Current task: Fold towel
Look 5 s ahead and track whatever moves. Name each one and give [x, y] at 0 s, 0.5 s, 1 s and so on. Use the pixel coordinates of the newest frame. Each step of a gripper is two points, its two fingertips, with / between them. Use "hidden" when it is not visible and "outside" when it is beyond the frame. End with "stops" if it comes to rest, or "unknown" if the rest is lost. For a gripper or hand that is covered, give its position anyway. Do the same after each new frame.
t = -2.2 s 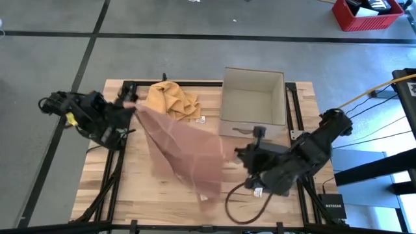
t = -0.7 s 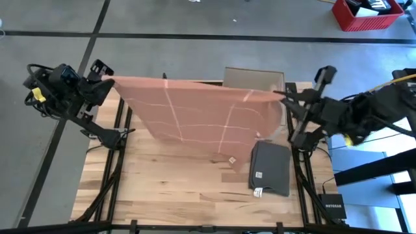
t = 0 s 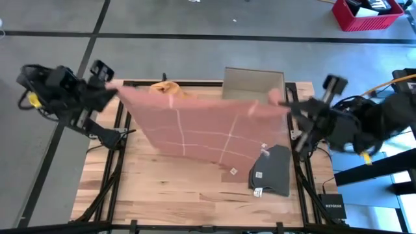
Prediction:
pink checked towel: [207, 128] [208, 158] [201, 168] [180, 138] [190, 107] [194, 154] [197, 170] [200, 185] [198, 183] stops
robot's left gripper: [121, 92]/[121, 92] [121, 149]/[121, 150] [113, 144]/[112, 144] [105, 83]/[105, 83] [109, 77]/[109, 78] [129, 161]/[129, 162] [150, 216]/[150, 216] [153, 221]/[153, 221] [151, 185]/[151, 185] [152, 180]/[152, 180] [153, 184]/[153, 184]
robot's right gripper: [280, 105]/[280, 105] [287, 152]/[287, 152] [283, 155]/[283, 154] [267, 90]/[267, 90] [271, 74]/[272, 74] [257, 170]/[257, 170] [239, 218]/[239, 217] [238, 211]/[238, 211] [232, 188]/[232, 188] [235, 191]/[236, 183] [235, 186]/[236, 176]

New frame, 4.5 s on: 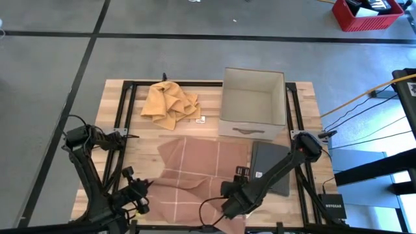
robot's left gripper: [152, 180]/[152, 180] [153, 184]/[153, 184] [153, 184]/[153, 184] [153, 184]/[153, 184] [153, 184]/[153, 184] [153, 184]/[153, 184] [153, 184]/[153, 184] [158, 184]/[158, 184] [173, 169]/[173, 170] [177, 173]/[178, 175] [176, 165]/[179, 172]
robot's right gripper: [235, 191]/[236, 183] [235, 186]/[236, 176] [234, 187]/[235, 181] [233, 183]/[234, 183] [232, 185]/[233, 180] [228, 187]/[228, 181] [233, 187]/[233, 186] [253, 201]/[253, 201] [253, 197]/[253, 197] stops

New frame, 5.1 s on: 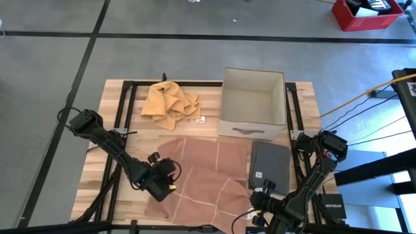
robot's left gripper: [171, 168]/[174, 174] [170, 157]/[171, 164] [164, 145]/[166, 152] [154, 133]/[157, 138] [167, 148]/[168, 155] [167, 151]/[167, 157] [168, 155]/[168, 161] [167, 159]/[167, 159] [154, 155]/[154, 156] stops
robot's right gripper: [249, 198]/[250, 197] [248, 197]/[248, 197] [248, 197]/[248, 197] [247, 199]/[247, 198] [247, 200]/[247, 199] [247, 200]/[247, 199] [247, 200]/[247, 199] [246, 197]/[246, 197] [239, 172]/[239, 172] [239, 167]/[240, 166] [244, 159]/[244, 159]

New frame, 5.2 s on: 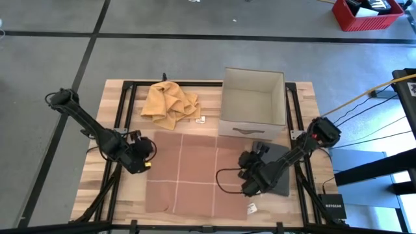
pink checked towel: [198, 175] [197, 170] [196, 169] [195, 169] [195, 168] [194, 168] [192, 168] [192, 168] [192, 168] [193, 177] [194, 182]
robot's left gripper: [154, 150]/[154, 150] [152, 141]/[152, 142] [152, 137]/[153, 138] [155, 163]/[156, 170] [148, 191]/[147, 197] [141, 186]/[141, 193] [148, 191]/[147, 198] [166, 164]/[166, 172] [162, 146]/[164, 155] [156, 166]/[158, 173] [160, 145]/[162, 154]
robot's right gripper: [245, 152]/[245, 151] [246, 144]/[247, 144] [245, 144]/[247, 142] [228, 169]/[231, 160] [227, 202]/[227, 193] [233, 200]/[233, 191] [217, 207]/[216, 198] [223, 182]/[224, 173] [225, 169]/[226, 159] [228, 184]/[227, 173] [228, 168]/[228, 156]

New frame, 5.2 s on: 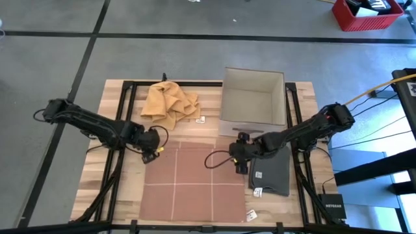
pink checked towel: [194, 182] [194, 182] [193, 182] [193, 181] [193, 181] [193, 181] [193, 181] [193, 181] [193, 177] [194, 170] [194, 163]
robot's left gripper: [150, 144]/[152, 152] [149, 148]/[151, 155] [150, 151]/[151, 152] [151, 151]/[151, 151] [151, 150]/[151, 151] [151, 150]/[151, 151] [151, 150]/[151, 151] [154, 151]/[154, 152] [155, 145]/[155, 145] [155, 133]/[155, 134] [155, 125]/[155, 126]
robot's right gripper: [231, 161]/[232, 151] [232, 162]/[233, 152] [233, 159]/[234, 148] [239, 152]/[241, 143] [240, 154]/[241, 147] [239, 154]/[240, 149] [239, 151]/[240, 150] [239, 151]/[239, 151] [241, 150]/[241, 150] [242, 141]/[242, 141] [247, 138]/[247, 138]

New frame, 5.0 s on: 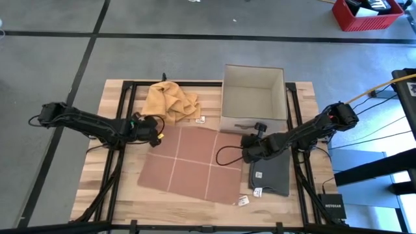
robot's left gripper: [155, 125]/[155, 126] [157, 122]/[159, 125] [160, 141]/[163, 146] [152, 167]/[154, 172] [157, 171]/[158, 177] [165, 157]/[166, 163] [161, 146]/[162, 151] [152, 134]/[155, 139] [149, 136]/[152, 141] [152, 139]/[155, 144] [160, 143]/[162, 147]
robot's right gripper: [247, 138]/[247, 138] [246, 137]/[246, 136] [231, 161]/[232, 154] [230, 180]/[231, 172] [232, 179]/[232, 172] [225, 167]/[226, 159] [232, 154]/[233, 147] [219, 164]/[221, 157] [217, 174]/[219, 167] stops

